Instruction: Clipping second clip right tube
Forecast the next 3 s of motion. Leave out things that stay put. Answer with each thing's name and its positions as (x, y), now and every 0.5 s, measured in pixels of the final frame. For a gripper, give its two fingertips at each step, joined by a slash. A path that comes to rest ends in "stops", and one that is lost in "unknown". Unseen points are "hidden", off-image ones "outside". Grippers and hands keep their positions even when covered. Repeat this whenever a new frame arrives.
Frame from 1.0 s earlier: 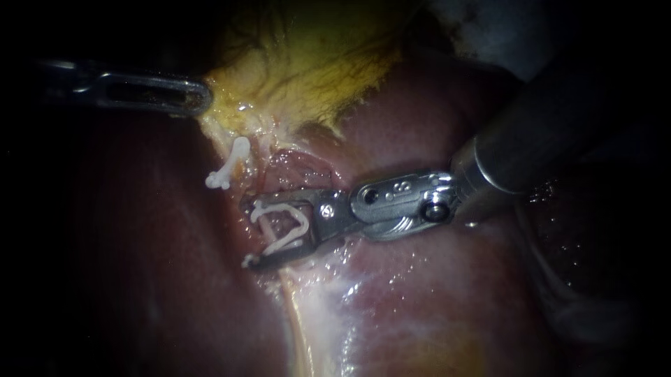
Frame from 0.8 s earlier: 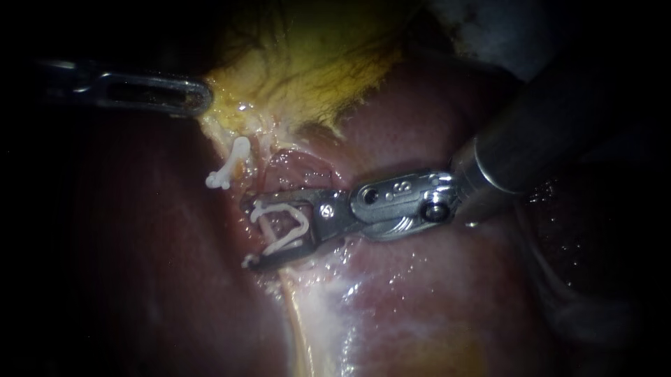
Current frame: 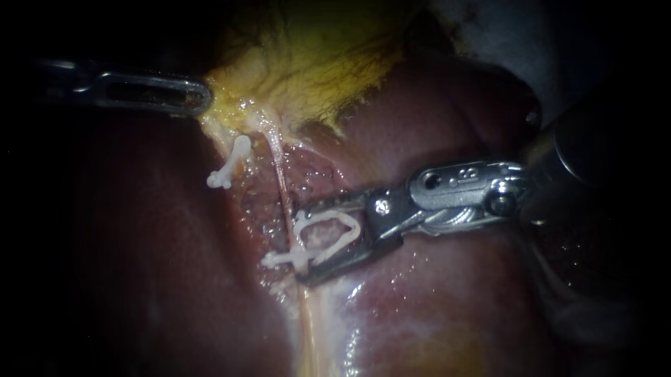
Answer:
white surgical clip: (327, 235) (325, 220) (301, 219) (288, 227) (281, 237) (277, 236) (274, 231)
right gripper: (296, 215)/(302, 280) (297, 203)/(299, 260) (274, 208)/(270, 254) (255, 220)/(261, 260) (245, 235)/(255, 269) (240, 239)/(246, 260) (236, 239)/(240, 252)

